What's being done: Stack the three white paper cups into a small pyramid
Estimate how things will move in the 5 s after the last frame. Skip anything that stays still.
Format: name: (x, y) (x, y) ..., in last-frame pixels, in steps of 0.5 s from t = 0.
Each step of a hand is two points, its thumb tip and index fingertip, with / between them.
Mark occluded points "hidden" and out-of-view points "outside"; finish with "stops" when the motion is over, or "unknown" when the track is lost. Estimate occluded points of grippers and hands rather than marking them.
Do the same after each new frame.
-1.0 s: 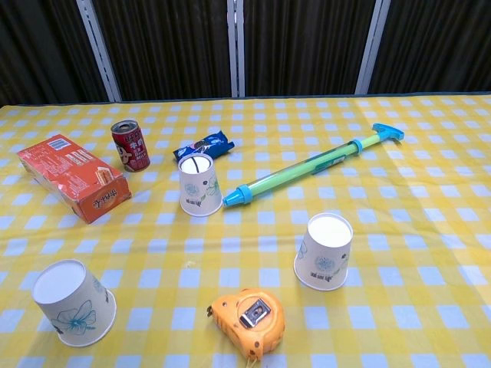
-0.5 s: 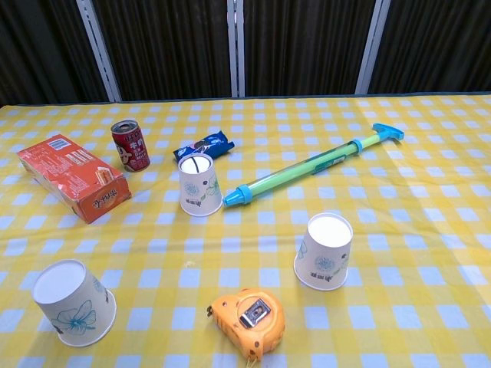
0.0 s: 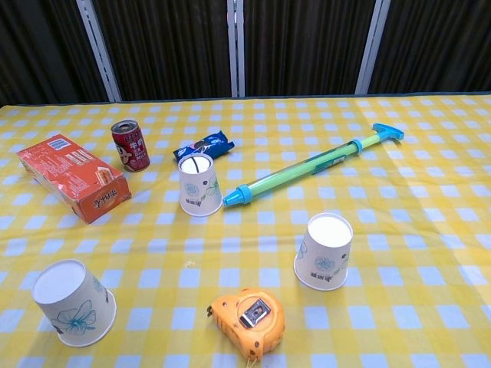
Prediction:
white paper cup with flower print: (75, 304) (75, 304) (75, 303) (76, 303) (91, 270) (169, 202) (232, 191) (231, 175) (226, 173) stops
white paper cup with black line: (199, 185) (199, 185) (199, 185) (199, 185) (199, 185) (199, 185) (197, 184) (184, 180) stops
green and blue water squirter: (313, 165) (313, 165) (313, 165) (313, 165) (313, 165) (313, 165) (306, 159) (269, 133) (262, 134) stops
left robot hand: outside outside (12, 261)/(52, 199) (41, 311)/(99, 255) (61, 276)/(104, 235) (145, 203)/(180, 169) (217, 193)/(244, 162) (226, 182)/(248, 151) (206, 174)/(237, 108) (71, 160)/(103, 71) outside

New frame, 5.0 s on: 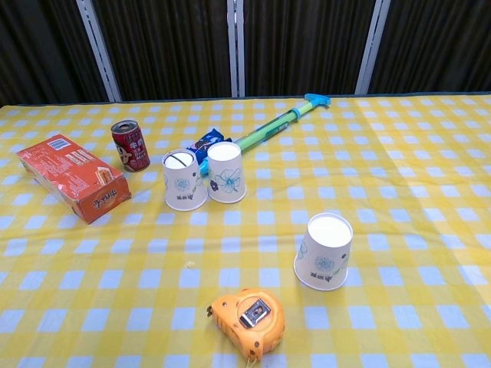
white paper cup with flower print: (324, 252) (324, 252) (324, 252) (324, 252) (324, 252) (326, 253) (309, 203) (252, 132) (204, 134) (194, 136) (199, 130)
right robot hand: outside (489, 203)/(487, 126) (430, 253)/(370, 176) (373, 269)/(322, 195) (356, 266)/(317, 208) (345, 259)/(320, 216) (325, 206)/(304, 164) (266, 130)/(248, 87) (210, 132)/(201, 92) (199, 136)/(190, 99) (204, 130)/(197, 93)

